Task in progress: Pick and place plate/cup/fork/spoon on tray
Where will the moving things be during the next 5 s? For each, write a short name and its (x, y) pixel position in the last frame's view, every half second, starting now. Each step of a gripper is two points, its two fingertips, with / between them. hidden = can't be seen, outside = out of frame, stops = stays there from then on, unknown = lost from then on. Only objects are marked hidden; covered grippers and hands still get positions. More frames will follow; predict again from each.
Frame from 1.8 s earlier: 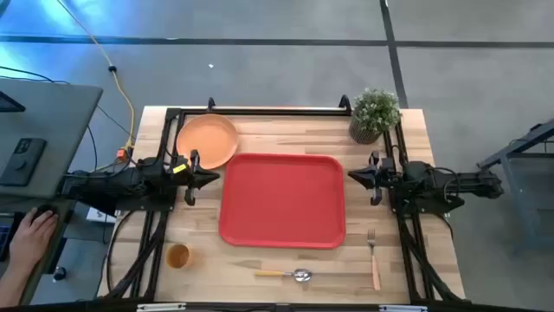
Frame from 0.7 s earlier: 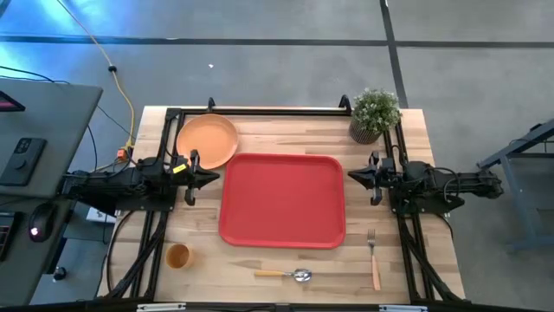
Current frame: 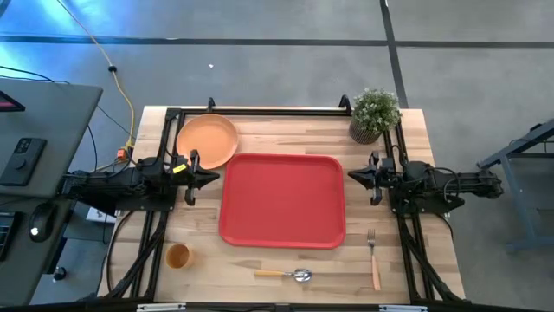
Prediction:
robot's left gripper: (220, 176)/(220, 176) (220, 176)/(220, 176) (220, 176)/(220, 176) (220, 176)/(220, 176) (218, 163)/(218, 163) (216, 161)/(216, 161) (222, 158)/(222, 158) (219, 149)/(219, 149) stops
robot's right gripper: (348, 173)/(348, 173) (348, 173)/(348, 173) (348, 173)/(348, 173) (348, 173)/(348, 173) (351, 166)/(351, 166) (350, 152)/(350, 152) (321, 148)/(322, 147) (261, 139)/(267, 135) (231, 138)/(237, 135) (238, 140)/(244, 139) (233, 147)/(239, 146)

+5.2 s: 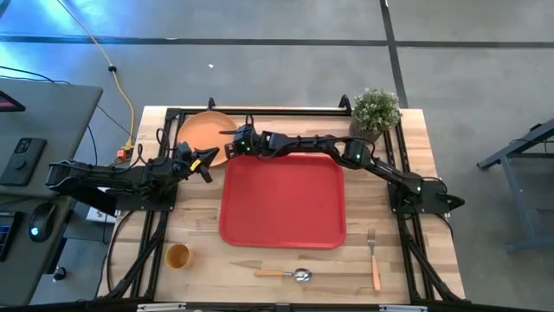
orange plate: (207, 139) (206, 153) (210, 149) (243, 162) (279, 190) (292, 208) (293, 207) (293, 207) (285, 212) stops
red tray: (282, 200) (291, 205) (292, 206) (292, 206) (292, 206) (292, 206) (292, 206) (292, 206) (286, 211) stops
robot's left gripper: (219, 149)/(219, 149) (219, 150)/(219, 150) (225, 160)/(225, 160) (225, 167)/(225, 167) (225, 165)/(225, 165) (221, 155)/(221, 155) (221, 156)/(221, 156) (223, 157)/(223, 157) (223, 157)/(223, 157) (229, 171)/(229, 171) (230, 170)/(230, 170)
robot's right gripper: (233, 146)/(238, 145) (234, 143)/(234, 143) (234, 130)/(234, 130) (261, 132)/(261, 132) (301, 170)/(301, 170) (310, 181)/(310, 181) (324, 178)/(329, 174) (351, 196)/(355, 194) (340, 190)/(342, 189) (341, 189)/(344, 188) (315, 171)/(316, 170)

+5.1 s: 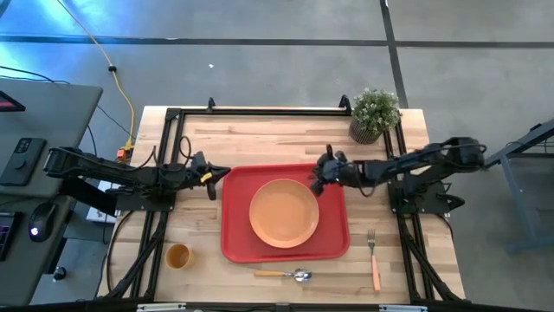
orange plate: (284, 213) (287, 212) (293, 212) (295, 213) (297, 213) (297, 213) (291, 212) (286, 212) stops
red tray: (285, 213) (288, 211) (293, 211) (295, 212) (297, 212) (297, 212) (291, 211) (286, 211) stops
robot's right gripper: (311, 170)/(311, 170) (320, 174)/(320, 174) (326, 176)/(326, 176) (332, 180)/(332, 180) (353, 211)/(353, 211) (350, 206)/(350, 206) (359, 205)/(359, 205) (350, 195)/(350, 195) (365, 216)/(365, 216) (368, 245)/(372, 244) (363, 259)/(373, 254)

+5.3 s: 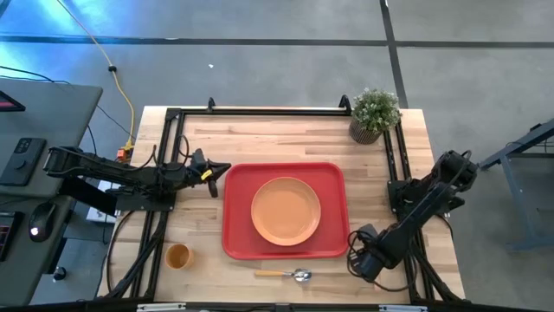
fork with peach handle: (374, 259) (374, 259) (374, 259) (374, 258) hidden (331, 205) (328, 209) stops
robot's left gripper: (231, 165)/(231, 165) (231, 166)/(231, 166) (230, 165)/(230, 165) (229, 168)/(229, 168) (229, 169)/(229, 169) (229, 171)/(229, 171) (228, 174)/(228, 174) stops
robot's right gripper: (367, 259)/(374, 256) (370, 257)/(375, 255) (373, 250)/(378, 248) (372, 250)/(375, 250) (368, 239)/(369, 239) (336, 203)/(337, 203) (325, 202)/(325, 202) (324, 202)/(325, 202) (323, 200)/(323, 200) (320, 200)/(324, 201) (311, 195)/(316, 193)

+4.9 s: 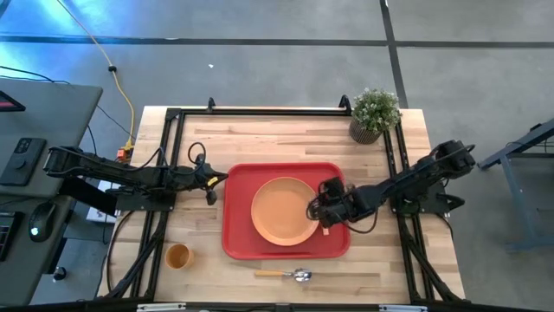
robot's left gripper: (228, 176)/(228, 176) (229, 186)/(229, 186) (230, 186)/(230, 186) (228, 190)/(228, 190) (231, 188)/(231, 188) stops
robot's right gripper: (316, 197)/(321, 195) (290, 215)/(295, 212) (277, 252)/(282, 247) (256, 258)/(260, 253) (252, 241)/(257, 236) (287, 243)/(292, 240) (309, 273)/(315, 271) (314, 272)/(321, 270) (309, 286)/(317, 282) (308, 295)/(321, 290) (305, 291)/(317, 287)

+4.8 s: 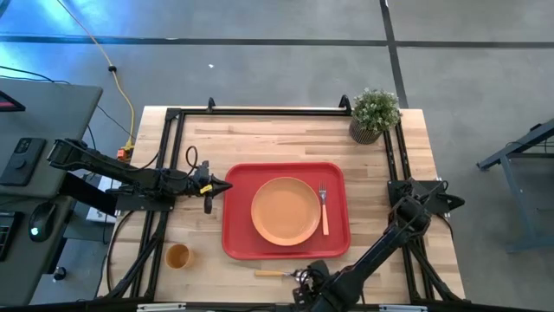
spoon with yellow handle: (283, 275) (283, 275) (282, 270) (278, 265) (274, 262) (274, 263) (271, 267) (272, 272) (280, 286) (303, 280) (315, 251)
robot's right gripper: (305, 293)/(318, 288) (304, 288)/(316, 284) (306, 271)/(318, 266) (298, 273)/(311, 268) (294, 270)/(306, 267) (295, 266)/(303, 265) (291, 261)/(296, 260) (294, 263)/(295, 263) (304, 273)/(304, 273) (322, 265)/(322, 264) (336, 237)/(336, 237)

